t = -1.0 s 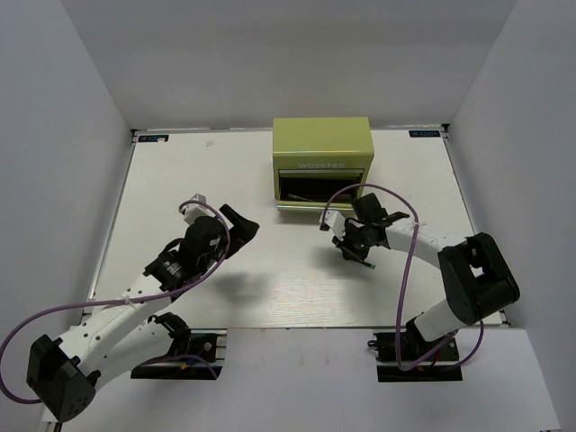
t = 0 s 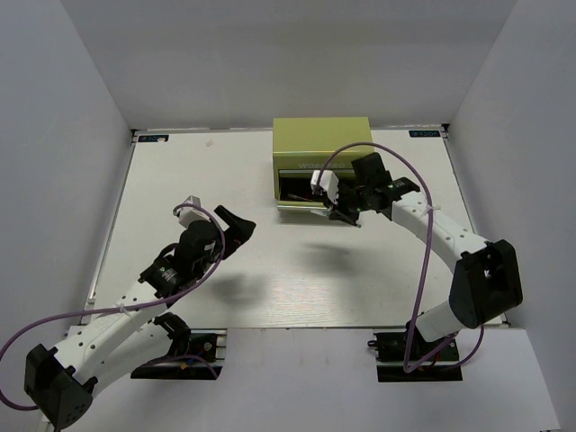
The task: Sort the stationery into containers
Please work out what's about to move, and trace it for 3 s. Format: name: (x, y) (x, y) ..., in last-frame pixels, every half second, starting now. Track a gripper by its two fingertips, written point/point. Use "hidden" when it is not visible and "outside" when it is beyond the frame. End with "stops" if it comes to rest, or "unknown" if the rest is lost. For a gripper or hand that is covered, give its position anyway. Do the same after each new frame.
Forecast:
thin black and green pen: (345, 219) (339, 198) (331, 195) (328, 194) hidden hidden hidden
green toolbox drawer: (319, 193) (319, 193) (319, 193) (319, 193) (319, 193) (319, 181) (319, 177)
robot's right gripper: (330, 216)/(330, 215) (325, 195)/(325, 194) (317, 188)/(317, 187) (314, 189)/(314, 184) (312, 214)/(312, 214) (314, 199)/(314, 199) (316, 192)/(316, 190)

